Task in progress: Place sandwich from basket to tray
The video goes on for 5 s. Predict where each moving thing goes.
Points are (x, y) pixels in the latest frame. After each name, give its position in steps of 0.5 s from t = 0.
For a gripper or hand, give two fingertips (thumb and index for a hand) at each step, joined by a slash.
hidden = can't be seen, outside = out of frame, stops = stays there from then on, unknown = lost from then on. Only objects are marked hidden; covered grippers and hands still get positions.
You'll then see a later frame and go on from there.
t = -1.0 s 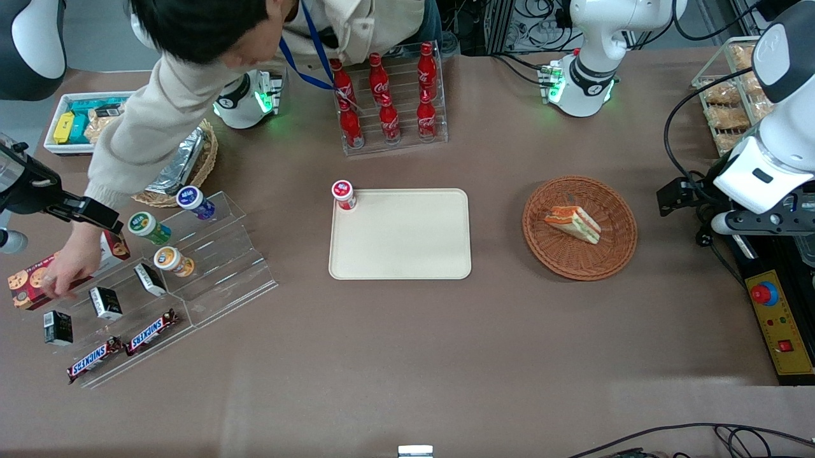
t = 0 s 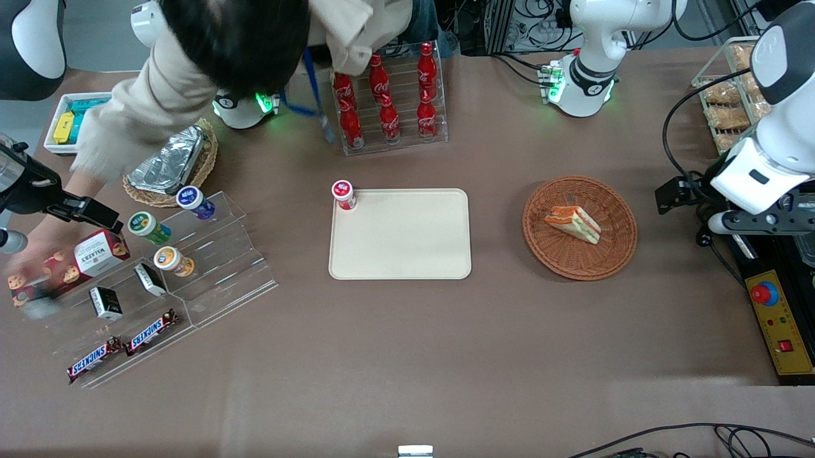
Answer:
wrapped triangular sandwich: (574, 224) (574, 224) (574, 224) (574, 224) (574, 224) (574, 224) (576, 225) (580, 226) (584, 228) (601, 219) (624, 201)
small black box: (38, 305) (272, 254) (400, 226) stops
human hand: (38, 289)/(22, 293) (275, 246)/(269, 261) (405, 223)/(405, 244) outside outside outside outside outside outside outside outside
gripper: (662, 210)/(712, 210) (649, 185)/(697, 185) (639, 176)/(685, 173) (606, 189)/(644, 179) (590, 207)/(619, 186) (577, 220)/(598, 197) (565, 225)/(585, 203) (563, 229)/(579, 211) (571, 230)/(576, 225) (597, 220)/(602, 215) (625, 190)/(632, 186)

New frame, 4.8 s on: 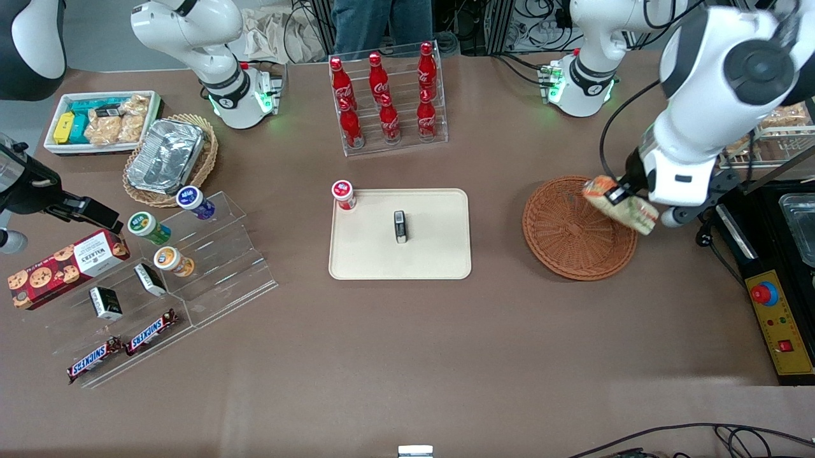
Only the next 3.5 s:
wrapped triangular sandwich: (621, 205) (626, 197) (569, 203) (519, 220) (470, 238) (452, 246) stops
gripper: (616, 201)/(622, 196) (621, 190)/(628, 187) (566, 193)/(573, 191) (511, 200)/(518, 198) (450, 220)/(456, 220) (445, 230)/(451, 230) (448, 231)/(468, 232) (515, 211)/(555, 216)

